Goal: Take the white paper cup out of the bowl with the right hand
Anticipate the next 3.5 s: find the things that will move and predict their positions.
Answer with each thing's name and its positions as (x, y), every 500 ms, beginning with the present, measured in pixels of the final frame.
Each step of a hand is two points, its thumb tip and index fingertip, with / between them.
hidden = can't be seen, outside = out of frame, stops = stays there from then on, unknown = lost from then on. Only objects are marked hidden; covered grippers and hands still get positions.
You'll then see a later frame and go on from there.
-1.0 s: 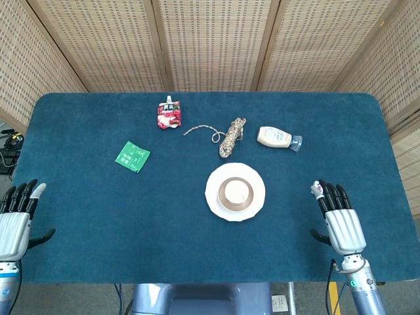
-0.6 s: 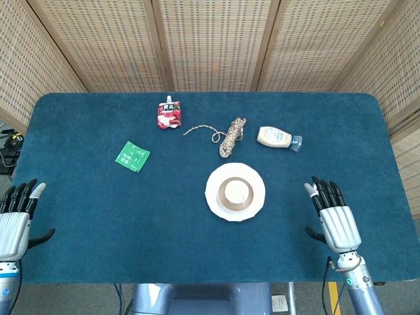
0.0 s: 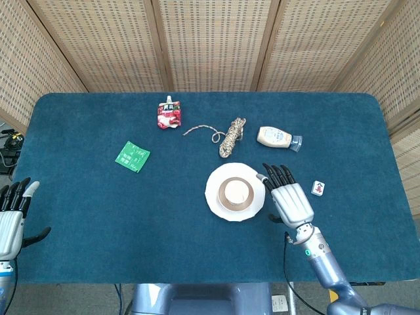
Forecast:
white paper cup: (236, 192) (236, 192) (236, 192) (237, 194) (244, 188) (278, 170) (290, 175) (293, 177)
left robot hand: (51, 228)/(38, 182) (54, 230)/(45, 184) (57, 231)/(49, 185) stops
right robot hand: (269, 215)/(257, 175) (245, 209)/(234, 175) (242, 206)/(231, 175) (243, 205)/(233, 178) (250, 197)/(241, 170) (284, 182)/(279, 152) (294, 185)/(292, 158) (296, 187)/(295, 160)

